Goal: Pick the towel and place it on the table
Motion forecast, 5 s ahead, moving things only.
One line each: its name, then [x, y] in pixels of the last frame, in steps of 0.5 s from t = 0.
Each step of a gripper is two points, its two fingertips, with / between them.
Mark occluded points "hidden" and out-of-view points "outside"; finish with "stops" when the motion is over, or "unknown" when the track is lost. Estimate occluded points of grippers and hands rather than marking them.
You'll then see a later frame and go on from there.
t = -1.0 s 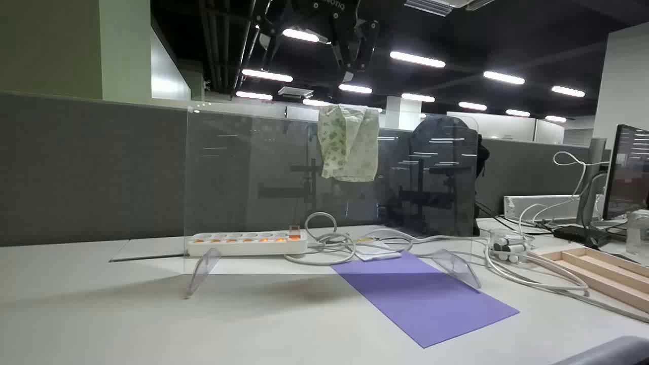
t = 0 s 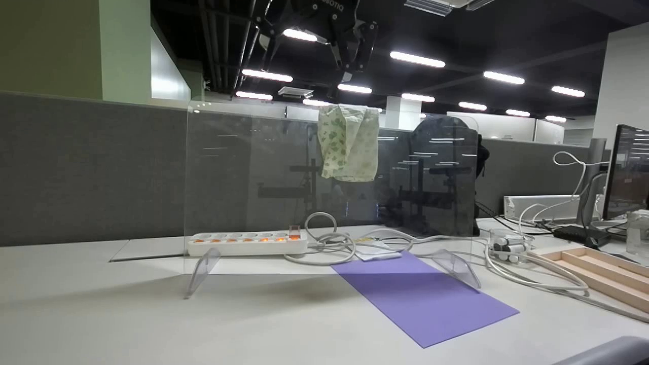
green patterned towel: [349, 142] [349, 142] [349, 142] [349, 142] [349, 142] [349, 142] [348, 143] [348, 143] [336, 144] [328, 155] [329, 198]
black robot gripper: [264, 69]/[346, 82] [285, 78]/[348, 90] [304, 86]/[355, 98] [326, 92]/[373, 104] [350, 99]/[394, 111] [349, 110]/[386, 118] [341, 119]/[365, 123] [333, 127]/[344, 129] [322, 136]/[328, 136] [324, 162]/[327, 163] [335, 189]/[345, 190]

